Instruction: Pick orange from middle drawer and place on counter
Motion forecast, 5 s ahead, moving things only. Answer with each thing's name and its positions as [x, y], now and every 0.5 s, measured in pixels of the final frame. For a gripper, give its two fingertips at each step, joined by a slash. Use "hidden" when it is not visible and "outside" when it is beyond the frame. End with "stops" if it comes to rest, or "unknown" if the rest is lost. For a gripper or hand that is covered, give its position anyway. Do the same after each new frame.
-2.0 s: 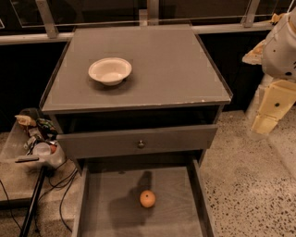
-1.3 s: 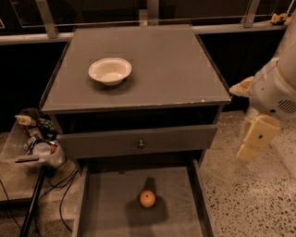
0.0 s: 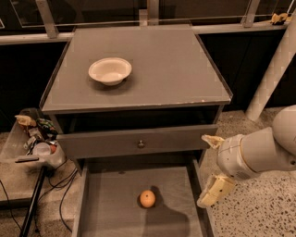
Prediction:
robot gripper: [202, 137]/[199, 205] [199, 140]/[197, 206] [192, 148]/[190, 209] [187, 158]/[183, 215] [181, 169]/[177, 224] [171, 175]/[167, 227] [167, 178]/[162, 228] [162, 178]/[157, 227] [158, 178]/[152, 224] [157, 179]/[150, 223] [155, 180]/[147, 223]

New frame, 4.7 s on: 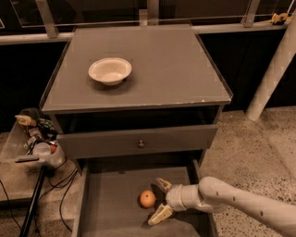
orange: [148, 199] [148, 199] [147, 199] [147, 200] [146, 200] [148, 198] [153, 193] [159, 187] [163, 178] [166, 166] [170, 155]
robot gripper: [157, 179]/[149, 223] [154, 180]/[146, 223] [151, 184]/[144, 218] [148, 189]/[143, 211] [146, 190]/[142, 209] [148, 188]/[143, 207] [153, 183]/[149, 203] [159, 176]/[155, 197] [162, 167]/[160, 188] [164, 155]/[162, 177] [168, 144]/[166, 167]

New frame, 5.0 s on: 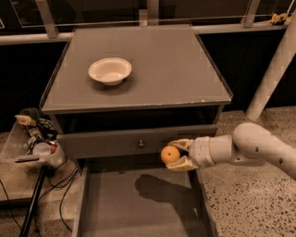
orange: [170, 155] [175, 144] [179, 132] [183, 119] [184, 105] [181, 94] [173, 85] [162, 72] [157, 62] [157, 62] [155, 65]
robot gripper: [168, 144]/[166, 167] [172, 131]/[170, 156] [177, 119]/[174, 144] [181, 105]/[177, 132] [182, 91]/[178, 119] [179, 79]/[176, 108] [170, 70]/[167, 99] [160, 58]/[158, 86] [156, 50]/[152, 75] [157, 51]/[151, 73] [156, 54]/[150, 75]

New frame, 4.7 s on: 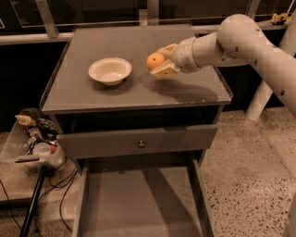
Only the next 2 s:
orange: [156, 62] [155, 66] [154, 69] [154, 70] [153, 73]
robot gripper: [157, 52]/[150, 73] [156, 56]/[150, 77] [155, 58]/[149, 79] [155, 59]/[148, 81] [154, 62]/[148, 83]

